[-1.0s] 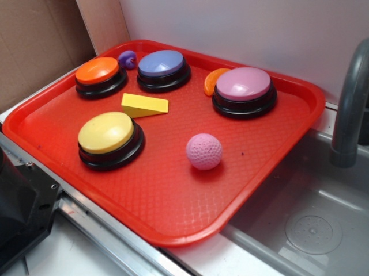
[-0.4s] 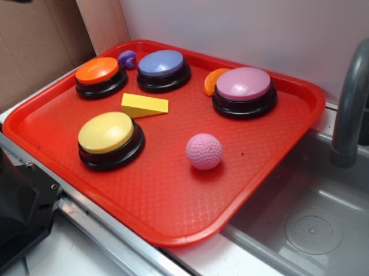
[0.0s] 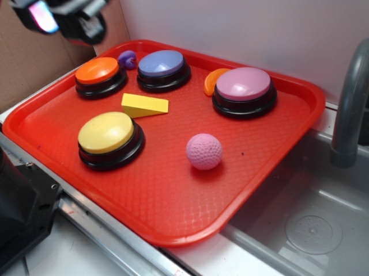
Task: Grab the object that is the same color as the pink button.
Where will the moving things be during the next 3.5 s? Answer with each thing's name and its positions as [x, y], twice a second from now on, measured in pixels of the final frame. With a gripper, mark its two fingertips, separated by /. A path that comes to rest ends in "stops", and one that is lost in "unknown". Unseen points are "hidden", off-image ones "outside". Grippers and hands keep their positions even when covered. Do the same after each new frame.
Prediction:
pink crocheted ball: [204, 152] [204, 152] [204, 152] [208, 155] [212, 158] [206, 149] [175, 97] [127, 22]
robot's right gripper: [60, 35]/[95, 40] [129, 83]/[168, 94] [167, 119]/[207, 134] [179, 137]/[218, 156] [189, 150]/[227, 169] [196, 155]/[223, 168] [169, 105]/[193, 114] [107, 18]/[131, 19]

